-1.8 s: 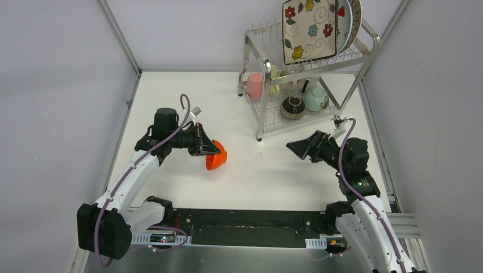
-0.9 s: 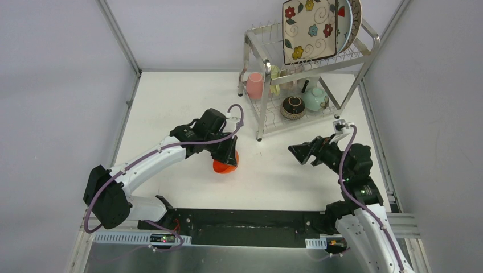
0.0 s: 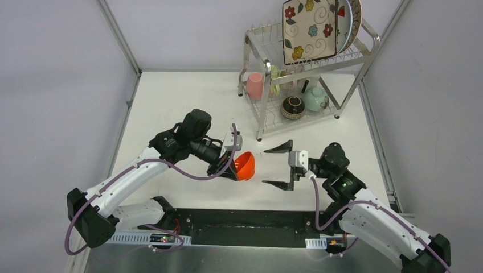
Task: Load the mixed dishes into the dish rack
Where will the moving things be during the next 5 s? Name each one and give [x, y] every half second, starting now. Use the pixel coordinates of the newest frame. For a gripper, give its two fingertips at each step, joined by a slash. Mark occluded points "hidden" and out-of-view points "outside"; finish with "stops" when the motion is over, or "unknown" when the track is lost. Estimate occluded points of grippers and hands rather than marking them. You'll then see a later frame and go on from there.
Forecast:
orange bowl: [244, 166] [242, 173] [242, 176] [242, 178] [240, 175] [239, 170] [242, 165] [253, 156] [263, 147] [284, 138] [290, 122]
robot's left gripper: [240, 178]/[240, 178] [237, 185]/[237, 185] [236, 186]/[236, 186] [235, 186]/[235, 186] [234, 182]/[234, 183] [235, 176]/[234, 179] [235, 171]/[234, 180] [230, 153]/[231, 178] [213, 140]/[222, 163] [205, 137]/[217, 159] [204, 137]/[217, 158]
robot's right gripper: [261, 180]/[263, 153] [253, 190]/[250, 164] [245, 186]/[242, 163] [245, 185]/[243, 168] [244, 182]/[242, 166] [242, 176]/[241, 161] [240, 172]/[240, 158] [245, 171]/[246, 156] [263, 157]/[269, 143] [286, 146]/[295, 134] [288, 134]/[300, 124]

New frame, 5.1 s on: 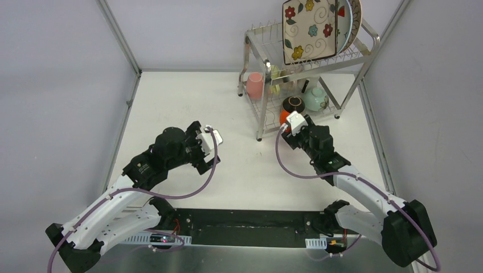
orange bowl: [291, 120] [288, 112] [280, 103] [277, 105] [275, 104] [270, 104] [269, 109] [271, 113] [270, 116] [268, 113] [267, 111]
robot's right gripper: [288, 131]/[300, 122] [282, 121]/[296, 116] [274, 109]/[286, 109] [270, 109]/[280, 113] [268, 103]/[275, 110] [266, 102]/[273, 110] [266, 104]/[275, 114] [270, 110]/[281, 120] [273, 114]/[282, 120] [270, 113]/[277, 117] [272, 110]/[280, 114]

